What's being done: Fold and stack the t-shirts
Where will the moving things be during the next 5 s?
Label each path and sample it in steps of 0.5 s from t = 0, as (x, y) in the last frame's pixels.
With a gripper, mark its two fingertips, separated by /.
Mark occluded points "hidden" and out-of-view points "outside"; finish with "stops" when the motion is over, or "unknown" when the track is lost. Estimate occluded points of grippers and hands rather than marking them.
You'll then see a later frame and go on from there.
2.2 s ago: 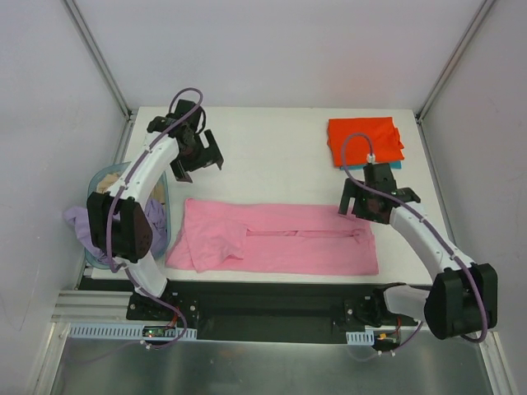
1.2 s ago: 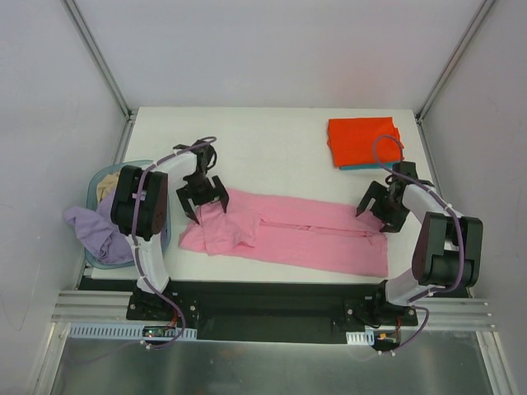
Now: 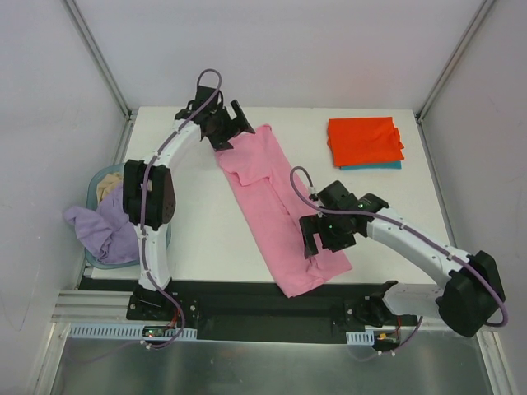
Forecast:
pink t-shirt: (279, 211) (281, 211) (280, 205) (280, 203) (280, 201) (275, 198) (274, 197) (274, 197) (272, 197) (268, 199) (263, 200)
robot's left gripper: (234, 147)/(255, 132) (247, 188)/(270, 177) (249, 180)/(271, 168) (250, 175)/(271, 163) (248, 171)/(269, 158) (243, 167)/(264, 156) (242, 151)/(262, 143) (269, 232)/(293, 231) (263, 267)/(287, 266) (232, 263)/(258, 259) (218, 276)/(242, 270)
robot's right gripper: (306, 256)/(331, 250) (316, 261)/(332, 258) (311, 262)/(323, 260) (314, 263)/(315, 263) (332, 258)/(335, 257) (314, 265)/(323, 262) (306, 237)/(333, 235) (330, 217)/(356, 226) (323, 229)/(348, 236) (308, 256)/(333, 255) (308, 269)/(321, 270)

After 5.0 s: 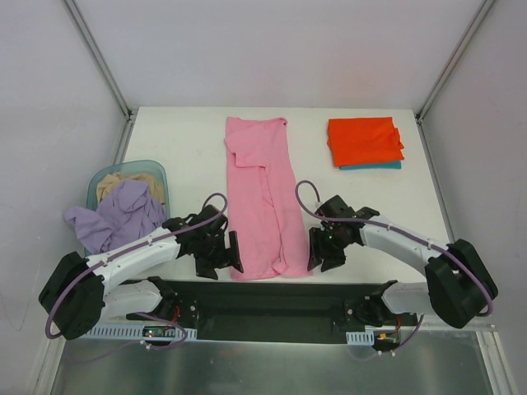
pink t-shirt: (263, 200) (263, 200) (264, 202) (265, 194) (264, 181) (264, 175) stops
robot's left gripper: (218, 276)/(242, 270) (228, 283)/(237, 280) (236, 281)/(237, 281) (247, 241)/(247, 240) (240, 188)/(241, 188) (236, 173)/(236, 173) (228, 181)/(243, 172) (219, 188)/(240, 174) (211, 219)/(233, 204) (218, 227)/(236, 214) (231, 223)/(232, 223)
robot's right gripper: (308, 269)/(320, 270) (307, 276)/(308, 276) (309, 286)/(309, 286) (300, 244)/(300, 244) (301, 194)/(301, 194) (297, 175)/(297, 175) (293, 172)/(298, 172) (292, 177)/(316, 177) (302, 190)/(326, 194) (299, 221)/(308, 224) (298, 223)/(299, 223)

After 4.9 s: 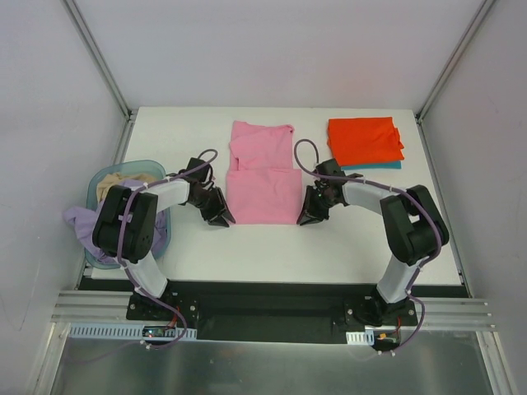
pink t-shirt: (263, 174) (263, 174) (264, 186) (266, 205) (264, 188) (260, 184) (259, 177) (262, 171) (262, 171) (262, 171) (265, 179)
robot's left gripper: (229, 224)/(234, 221) (233, 220)/(233, 220) (232, 240)/(233, 239) (234, 249)/(234, 248) (223, 191)/(224, 190) (217, 174)/(218, 174) (225, 151)/(226, 150) (226, 150)/(236, 144) (229, 157)/(250, 146) (238, 150)/(258, 139) (240, 163)/(259, 151)
robot's right gripper: (298, 222)/(300, 223) (298, 223)/(298, 223) (302, 239)/(302, 239) (306, 243)/(306, 243) (299, 182)/(299, 182) (293, 163)/(293, 163) (298, 152)/(298, 152) (298, 149)/(302, 152) (291, 149)/(310, 156) (270, 143)/(288, 149) (278, 151)/(292, 162)

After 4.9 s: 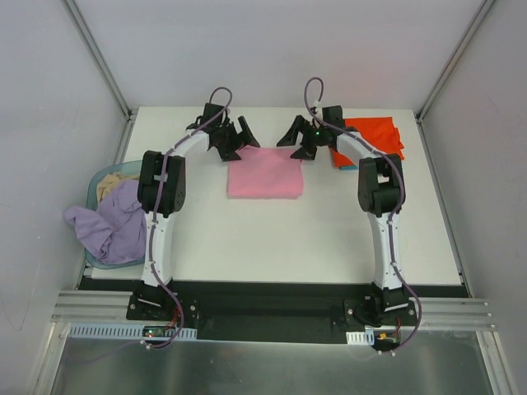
pink t-shirt: (265, 173) (269, 199) (273, 208) (273, 208) (272, 208) (272, 207) (274, 191) (310, 154) (336, 138) (344, 129) (349, 124)
robot's left gripper: (241, 159)/(259, 147) (238, 200)/(262, 190) (206, 181)/(233, 173) (168, 197)/(198, 186) (173, 199)/(204, 190) (173, 199)/(204, 190) (168, 199)/(199, 189) (157, 198)/(189, 186) (153, 197)/(184, 186) stops
robot's right gripper: (278, 147)/(291, 157) (287, 181)/(306, 187) (331, 169)/(359, 174) (305, 204)/(331, 207) (295, 205)/(314, 207) (292, 207)/(299, 208) (296, 179)/(298, 179) (329, 137)/(331, 136) (353, 117)/(355, 116) (361, 111)/(364, 110) (369, 98)/(372, 97)

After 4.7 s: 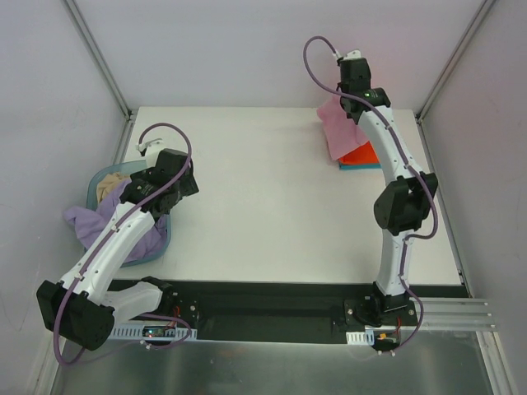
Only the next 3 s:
pink t-shirt: (347, 126) (351, 123) (360, 129) (372, 136) stops
robot's left gripper: (153, 196)/(184, 185) (153, 196)/(184, 185) (155, 195)/(186, 185) (162, 185)/(193, 175) (168, 181)/(198, 171) (181, 187)/(211, 175) (194, 219)/(220, 208)
robot's right gripper: (365, 103)/(368, 102) (370, 100)/(372, 100) (379, 114)/(381, 113) (386, 129)/(412, 130) (387, 132)/(416, 134) (369, 169)/(398, 174) (358, 202)/(384, 211)

